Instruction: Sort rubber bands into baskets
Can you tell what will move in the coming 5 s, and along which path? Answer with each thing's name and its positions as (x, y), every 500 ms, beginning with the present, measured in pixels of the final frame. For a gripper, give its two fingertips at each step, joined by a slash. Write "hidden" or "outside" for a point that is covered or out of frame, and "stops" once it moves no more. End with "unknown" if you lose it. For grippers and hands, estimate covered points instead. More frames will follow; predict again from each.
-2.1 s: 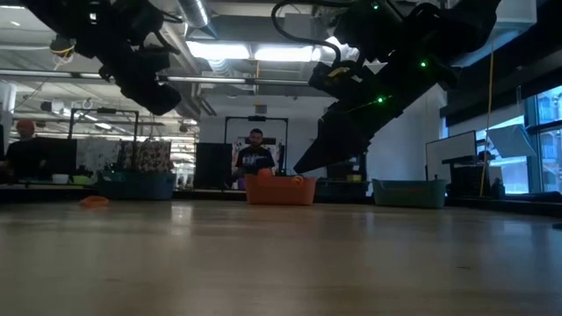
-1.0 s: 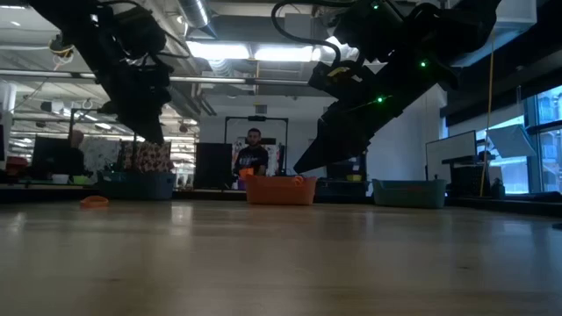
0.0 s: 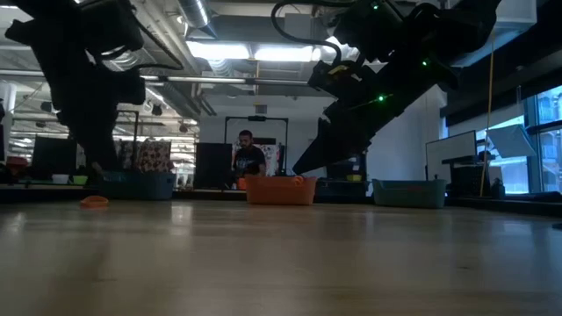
orange rubber band: (94, 201) (97, 203) (133, 201) (207, 169) (239, 158) (246, 151) (251, 141) (258, 143) (271, 136) (280, 142) (285, 153)
robot's left gripper: (111, 170)/(112, 169) (84, 206)/(82, 209) (124, 196)/(123, 196) (190, 152)/(190, 152) (227, 138)/(227, 138) (235, 127)/(235, 127) (238, 117)/(238, 116) (244, 113)/(243, 111) (215, 147)/(211, 142) (207, 156)/(202, 154) (207, 157)/(202, 155)
robot's right gripper: (297, 169)/(302, 166) (305, 180)/(308, 178) (306, 179)/(309, 175) (274, 152)/(280, 149) (254, 145)/(261, 141) (252, 139)/(259, 136) (237, 139)/(240, 137) (247, 149)/(248, 148) (266, 137)/(267, 137) (270, 129)/(271, 129) (285, 143)/(287, 143)

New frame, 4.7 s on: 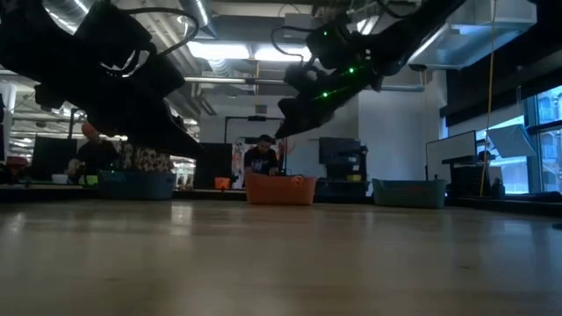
orange rubber band: (282, 146) (287, 158) (292, 170) hidden hidden hidden hidden hidden hidden hidden hidden
orange rubber band: hidden hidden hidden hidden hidden hidden hidden hidden hidden (544, 195) (482, 181)
robot's right gripper: (279, 134)/(279, 134) (285, 152)/(290, 152) (290, 160)/(297, 160) (291, 139)/(297, 138) (332, 124)/(335, 124) (424, 150)/(423, 152) outside outside outside outside (427, 170)/(426, 170)

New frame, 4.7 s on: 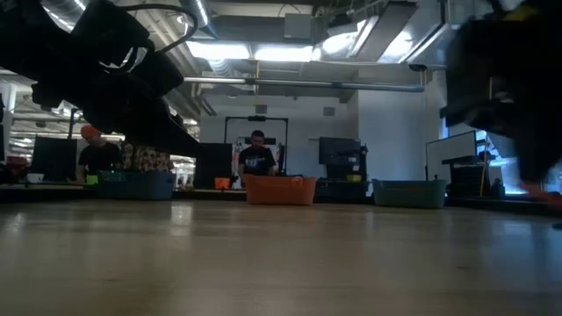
orange rubber band: (544, 195) (442, 173) (340, 150) (315, 153) (309, 163) (302, 172) (301, 179) (300, 183) (299, 187) stops
robot's left gripper: (206, 155)/(202, 152) (206, 155)/(202, 152) (211, 146)/(206, 143) (208, 126)/(203, 122) stops
robot's right gripper: (527, 189)/(526, 189) (383, 155)/(383, 155) (332, 134)/(333, 134) (307, 113)/(308, 113) (299, 136)/(300, 136) (304, 152)/(312, 150) (308, 141)/(314, 139) (464, 110)/(458, 121) outside outside outside

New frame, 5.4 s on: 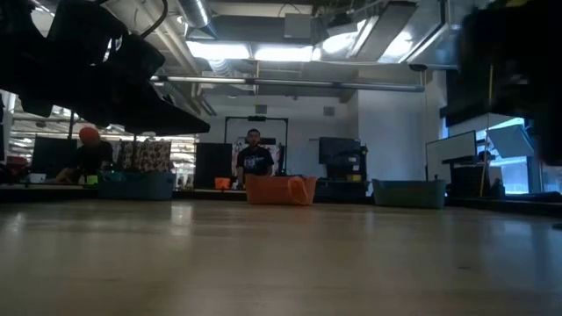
orange rubber band: hidden (404, 170) (329, 138) hidden hidden hidden hidden hidden hidden hidden hidden
robot's right gripper: (558, 164)/(557, 164) (393, 145)/(393, 145) (328, 117)/(328, 117) (309, 123)/(309, 123) (299, 150)/(302, 150) (318, 155)/(326, 154) (307, 185)/(317, 185) (301, 195)/(306, 194) (303, 180)/(303, 180) (293, 161)/(296, 160) (289, 178)/(296, 174)

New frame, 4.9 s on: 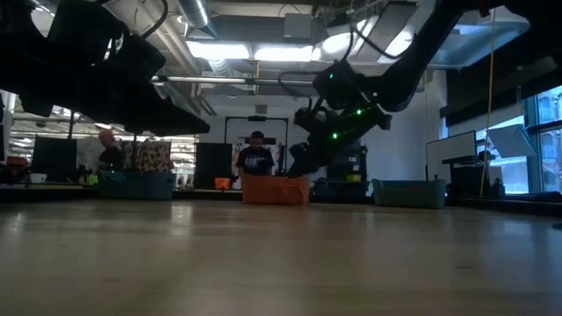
orange rubber band: (293, 190) (294, 190) (295, 186) (296, 182) (297, 178) hidden hidden hidden hidden hidden hidden
robot's right gripper: (289, 173)/(297, 169) (294, 178)/(295, 177) (295, 156)/(296, 156) (287, 154)/(288, 154) (292, 166)/(302, 163) (303, 136)/(310, 134) (389, 115)/(383, 120) outside outside outside outside

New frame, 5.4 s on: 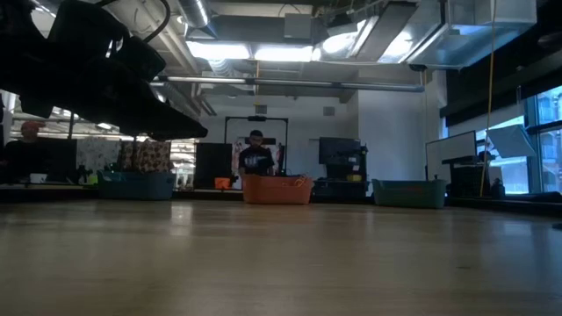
orange rubber band: hidden hidden hidden (512, 194) (404, 174) (335, 163) (312, 162) (300, 163) (290, 163) hidden hidden
robot's right gripper: outside outside outside (503, 186)/(503, 185) (395, 161)/(395, 161) (331, 153)/(332, 153) (306, 137)/(307, 137) (304, 133)/(305, 133) (291, 160)/(297, 160) (296, 150)/(304, 150) (344, 147)/(346, 146)

